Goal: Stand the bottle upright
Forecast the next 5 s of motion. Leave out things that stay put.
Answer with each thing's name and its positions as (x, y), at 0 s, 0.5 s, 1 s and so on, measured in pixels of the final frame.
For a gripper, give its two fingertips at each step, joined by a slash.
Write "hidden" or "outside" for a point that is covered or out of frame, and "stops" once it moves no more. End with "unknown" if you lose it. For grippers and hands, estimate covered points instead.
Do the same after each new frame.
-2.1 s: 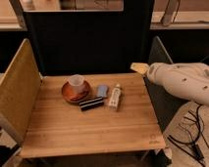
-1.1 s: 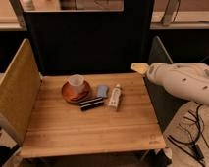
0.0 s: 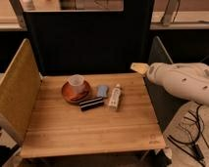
robot's right gripper: (134, 68)/(156, 76) (126, 65)/(150, 69) (117, 66)/(141, 66) (116, 72)/(138, 74) (117, 73)/(139, 76) (113, 74)/(134, 76) (111, 77)/(130, 80) (110, 77)/(129, 80) (110, 77)/(129, 81) (109, 81)/(127, 84) (108, 85)/(126, 88)

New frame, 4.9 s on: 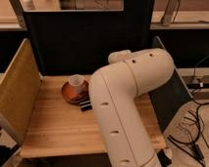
robot's right gripper: (108, 84)/(126, 87) (109, 87)/(127, 91) (111, 88)/(128, 92) (111, 88)/(128, 92) (111, 90)/(128, 94) (114, 91)/(123, 92) (118, 90)/(119, 91) (119, 85)/(120, 85) (123, 78)/(124, 79) (126, 69)/(127, 69) (122, 67)/(123, 67)

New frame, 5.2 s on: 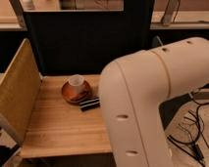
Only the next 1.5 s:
robot's right gripper: (123, 68)/(124, 68) (123, 68)/(124, 69) (118, 68)/(129, 69) (114, 68)/(133, 70)

